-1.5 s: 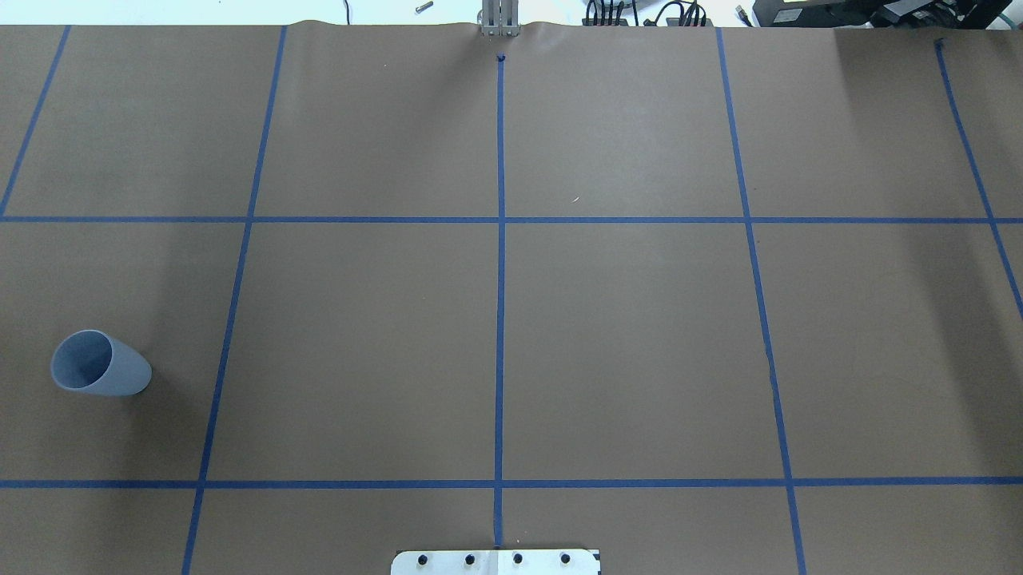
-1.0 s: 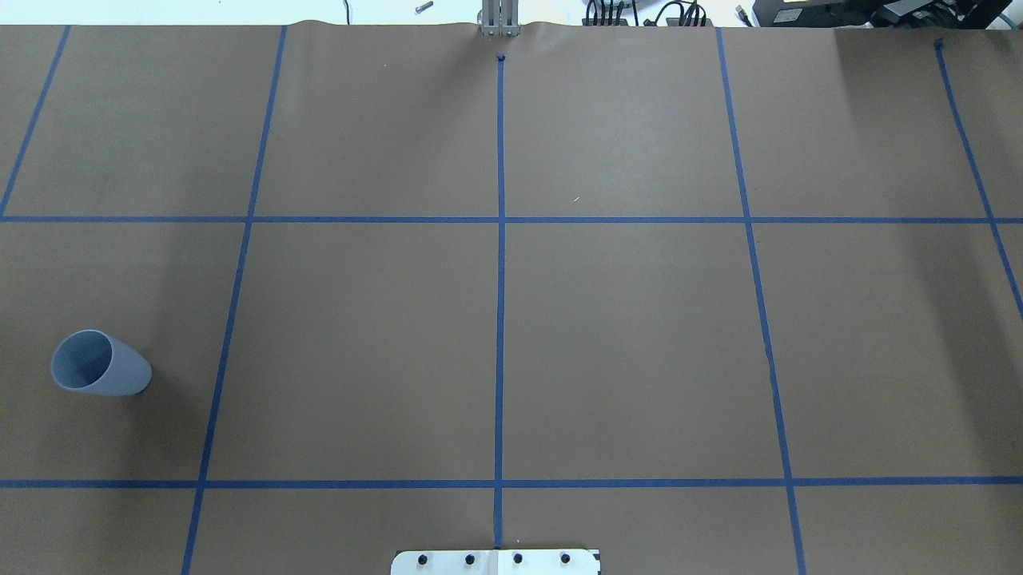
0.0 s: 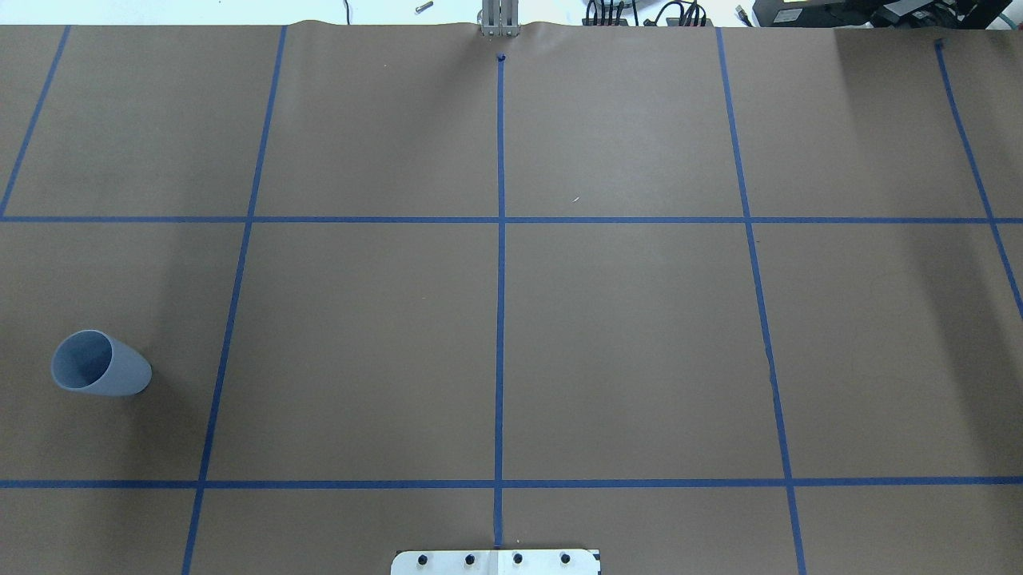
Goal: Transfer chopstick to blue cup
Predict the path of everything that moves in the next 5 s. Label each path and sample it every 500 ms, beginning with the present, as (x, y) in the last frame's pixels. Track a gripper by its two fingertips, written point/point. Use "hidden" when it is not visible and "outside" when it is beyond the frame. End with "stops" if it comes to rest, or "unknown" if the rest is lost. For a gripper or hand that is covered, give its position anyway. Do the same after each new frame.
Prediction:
blue cup: (99, 363) (99, 363) (99, 363) (99, 363) (99, 363) (99, 363) (99, 363) (99, 363) (99, 363) (103, 360) (133, 328)
robot's left gripper: outside outside outside outside outside/(12, 281) outside/(59, 320) (19, 344)/(79, 340) (30, 352)/(89, 349) (36, 353)/(89, 350) (72, 350)/(81, 349) (72, 348)/(74, 348)

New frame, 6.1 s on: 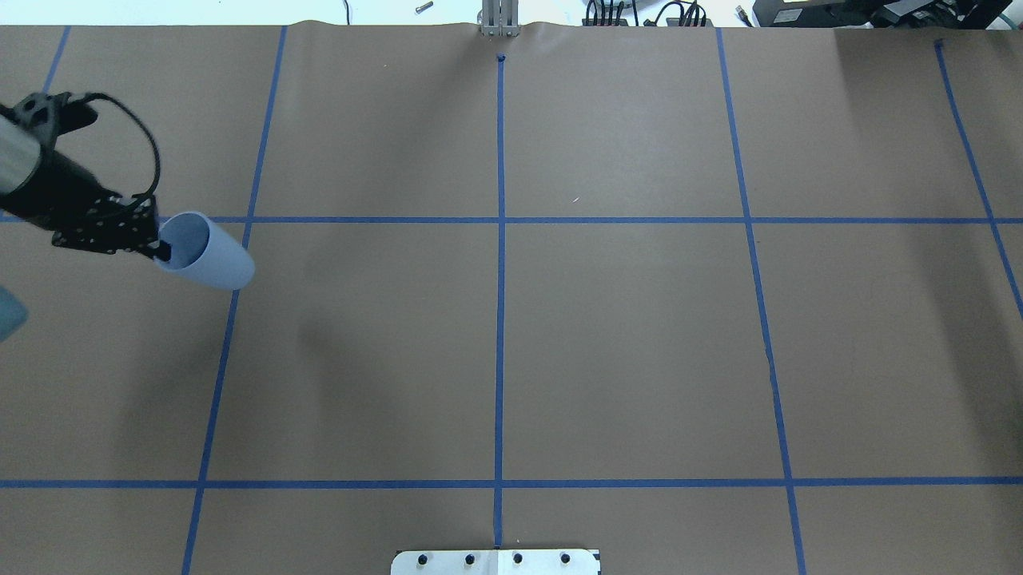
blue cup: (203, 251) (307, 247) (411, 244) (492, 243) stops
robot's left gripper: (223, 222)/(226, 221) (380, 211)/(383, 210) (447, 218)/(450, 217) (463, 243)/(466, 242) (469, 252)/(472, 251) (445, 238)/(498, 223) (336, 210)/(405, 196) (278, 196)/(351, 185) (262, 190)/(336, 178) (258, 186)/(333, 175) (247, 178)/(322, 172)

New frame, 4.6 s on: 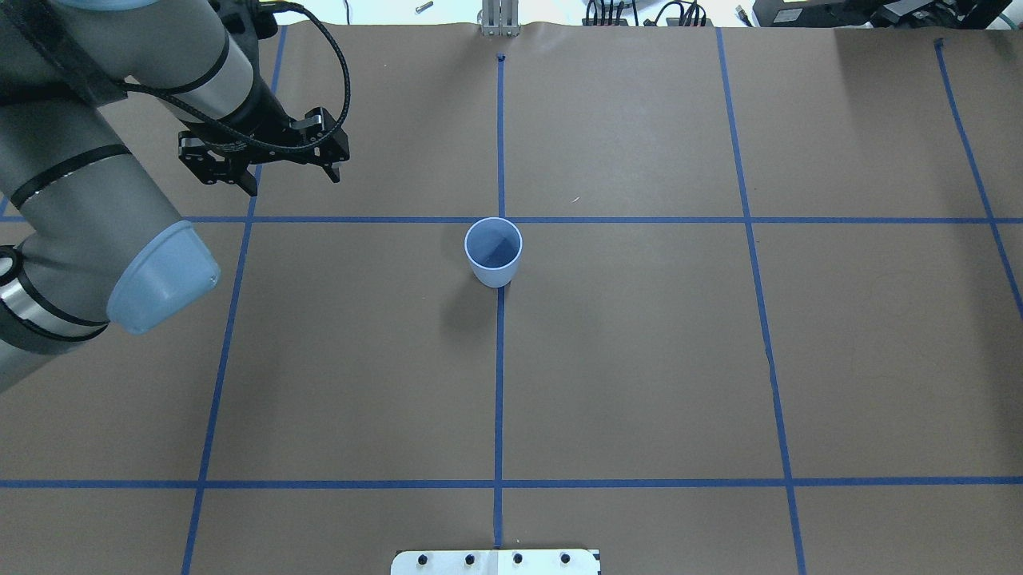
robot's left gripper: (257, 186)/(332, 175) (243, 175)/(319, 171) (209, 165)/(286, 165) (201, 165)/(279, 166) (181, 155)/(261, 155) (177, 154)/(257, 154) (177, 153)/(258, 153) (177, 152)/(258, 153) (178, 155)/(259, 155) (175, 155)/(256, 154) (170, 155)/(251, 153)

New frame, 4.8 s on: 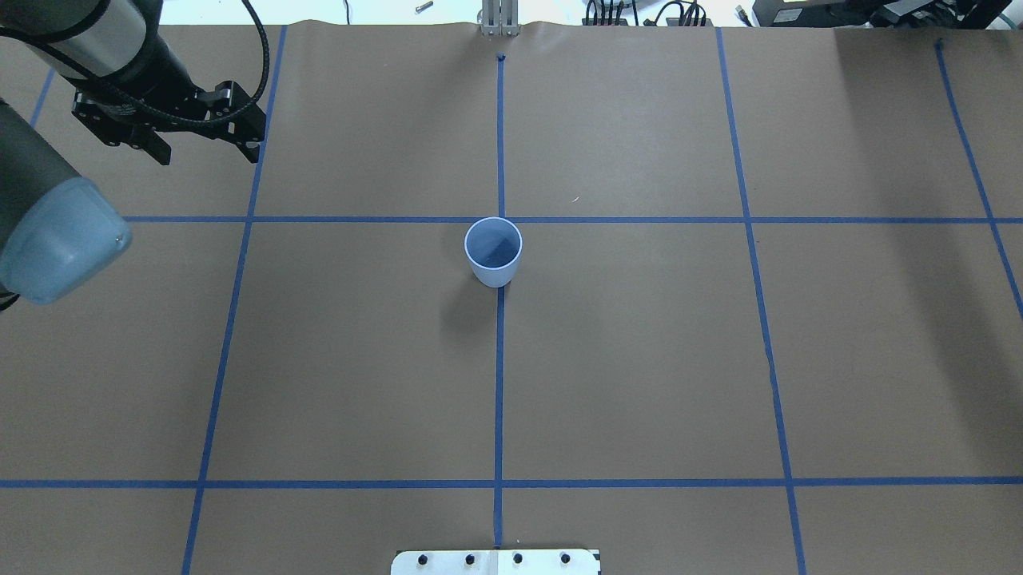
pink chopstick: hidden (1018, 67) (854, 66) (714, 65) hidden hidden hidden hidden hidden (472, 260) (470, 259)
robot's left gripper: (173, 156)/(254, 155) (138, 131)/(221, 125) (112, 120)/(194, 118) (80, 123)/(162, 128) (1, 125)/(78, 135) outside/(54, 138) stops
robot's right gripper: outside (1021, 52)/outside (842, 46)/(849, 51) (685, 87)/(693, 93) (545, 171)/(553, 176) (458, 229)/(465, 233) (453, 243)/(461, 247) (472, 253)/(479, 256) (486, 256)/(492, 260) (460, 248)/(500, 270) (462, 201)/(532, 236)

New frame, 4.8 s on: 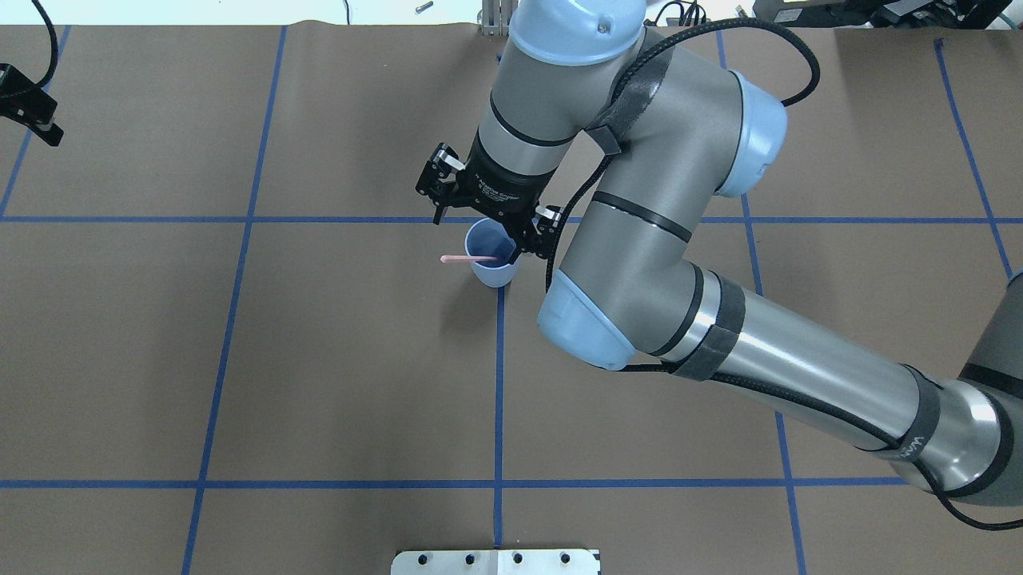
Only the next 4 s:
robot's left gripper: outside/(55, 139) outside/(56, 135) outside/(42, 125) outside outside outside outside stops
robot's right gripper: (445, 220)/(512, 255) (575, 167)/(645, 191) (779, 137)/(847, 138) (954, 115)/(1017, 113) outside outside outside stops

